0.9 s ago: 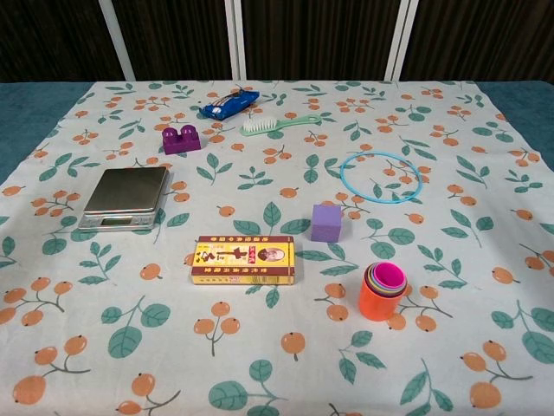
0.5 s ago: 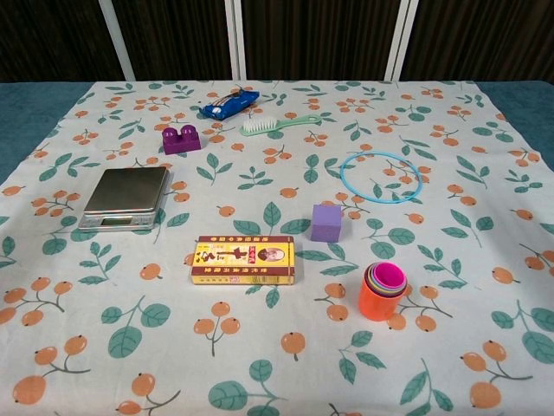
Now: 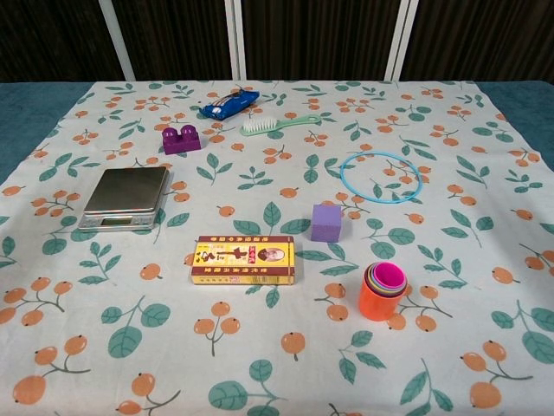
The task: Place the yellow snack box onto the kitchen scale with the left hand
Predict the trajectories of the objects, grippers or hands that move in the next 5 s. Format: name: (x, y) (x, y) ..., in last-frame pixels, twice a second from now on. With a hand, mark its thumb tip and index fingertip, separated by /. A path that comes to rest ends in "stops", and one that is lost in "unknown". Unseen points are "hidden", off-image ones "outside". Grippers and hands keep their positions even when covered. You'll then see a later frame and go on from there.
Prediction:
left robot hand: outside outside (0, 222)/(39, 190) (14, 237)/(68, 206) (28, 250)/(80, 219) (35, 249)/(86, 218) (39, 250)/(90, 220) (38, 252)/(90, 222) (49, 235)/(102, 183) (79, 241)/(139, 150) (141, 259)/(200, 163)

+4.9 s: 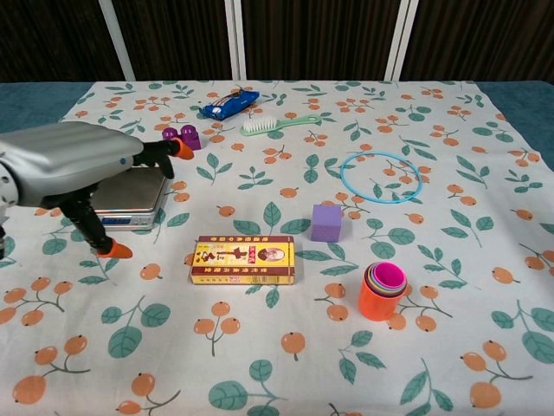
yellow snack box: (243, 260) (243, 260) (243, 260) (245, 255) (228, 217) (188, 162) (130, 147) (117, 167) (117, 181) stops
left robot hand: (131, 254)/(191, 157) (181, 278)/(233, 186) (206, 289)/(252, 205) (212, 283)/(250, 215) (196, 243)/(231, 186) (154, 186)/(192, 133) (97, 167)/(140, 121) (83, 184)/(127, 143) (80, 196)/(129, 152) (70, 191)/(127, 136) (63, 183)/(123, 117)

